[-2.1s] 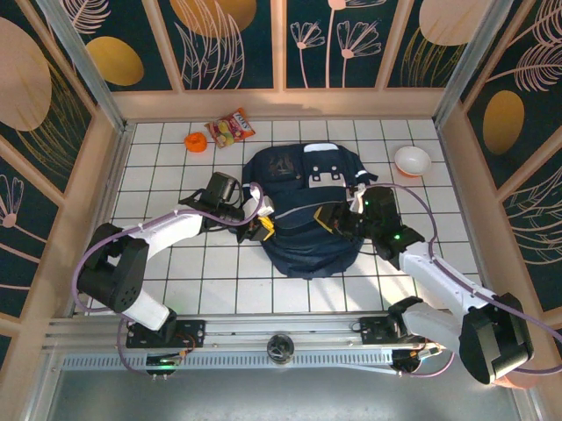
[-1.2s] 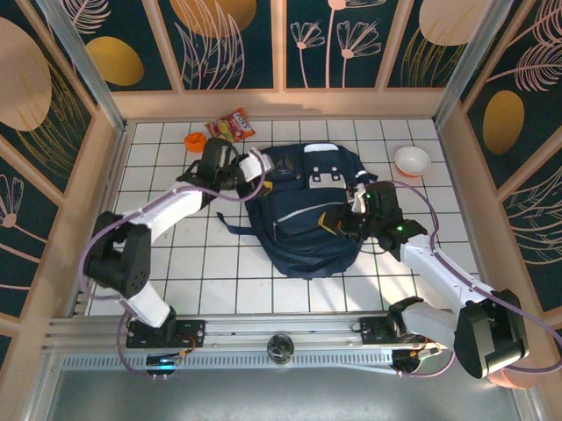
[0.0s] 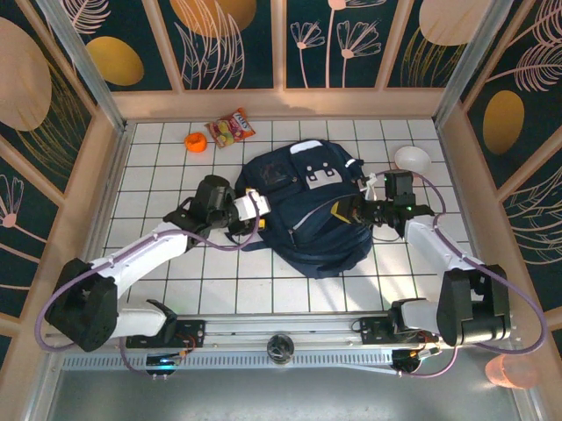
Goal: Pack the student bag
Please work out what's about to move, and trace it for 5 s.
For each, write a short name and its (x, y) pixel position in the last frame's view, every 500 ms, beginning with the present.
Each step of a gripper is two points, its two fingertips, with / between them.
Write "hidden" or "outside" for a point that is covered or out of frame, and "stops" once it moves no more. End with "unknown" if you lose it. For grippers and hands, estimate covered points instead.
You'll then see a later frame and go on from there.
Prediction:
navy blue backpack: (307, 207) (307, 207) (307, 207) (299, 211) (297, 212) (297, 212) (296, 211) (293, 210) stops
robot's left gripper: (255, 198)/(262, 220) (283, 201)/(279, 223) (285, 215)/(283, 221) (279, 225)/(279, 225) (281, 226)/(281, 226) (285, 227)/(285, 227) (287, 225)/(287, 225) (288, 224)/(288, 224) (281, 221)/(281, 221) (257, 209)/(267, 223) (230, 233)/(242, 230)
robot's right gripper: (332, 211)/(333, 211) (332, 211)/(333, 212) (332, 212)/(332, 212) (332, 204)/(334, 206) (338, 207)/(347, 209) (294, 244)/(305, 244) (295, 232)/(305, 233) (308, 231)/(308, 231) (327, 225)/(327, 225) (321, 239)/(321, 239) (313, 245)/(313, 245)

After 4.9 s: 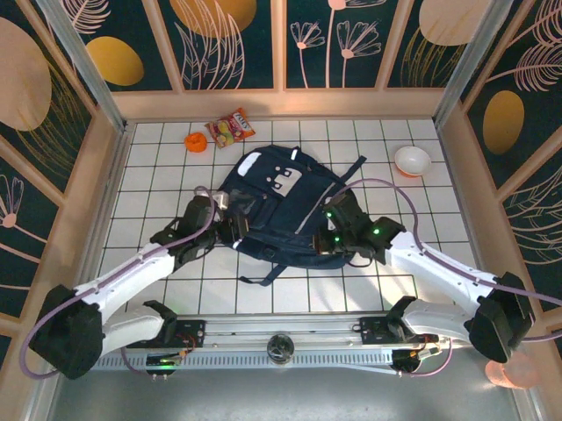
navy blue backpack: (290, 210) (302, 209) (309, 208) (307, 209) (305, 208) (297, 208) (284, 207) (279, 206) stops
robot's left gripper: (232, 225)/(244, 224) (238, 207)/(251, 203) (255, 201)/(269, 191) (276, 227)/(286, 216) (289, 227)/(289, 227) (266, 218)/(266, 218) (236, 213)/(240, 211) (248, 190)/(262, 198) (290, 220)/(293, 239) (292, 222)/(292, 222) (292, 223)/(292, 223)
robot's right gripper: (317, 242)/(317, 242) (296, 251)/(296, 251) (292, 243)/(293, 243) (293, 243)/(293, 243) (296, 242)/(296, 242) (324, 234)/(324, 234) (313, 233)/(313, 233) (310, 231)/(310, 231) (309, 231)/(309, 231) (323, 223)/(323, 223) (323, 218)/(323, 218)

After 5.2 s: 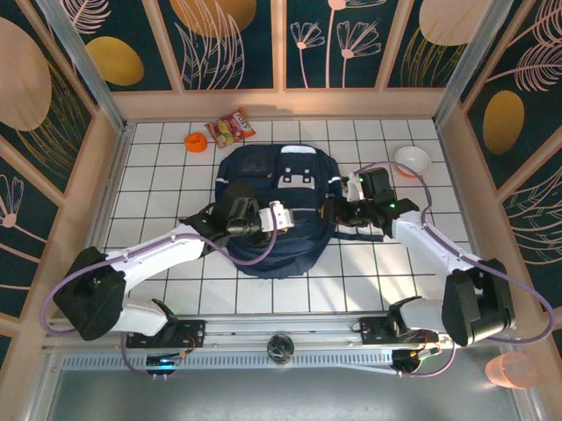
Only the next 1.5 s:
robot's left gripper: (286, 220)/(287, 224) (225, 188)/(251, 210) (151, 211)/(184, 205) (143, 195)/(174, 187)
robot's right gripper: (323, 213)/(328, 214) (349, 193)/(375, 200) (370, 203)/(399, 206) (374, 194)/(403, 197)

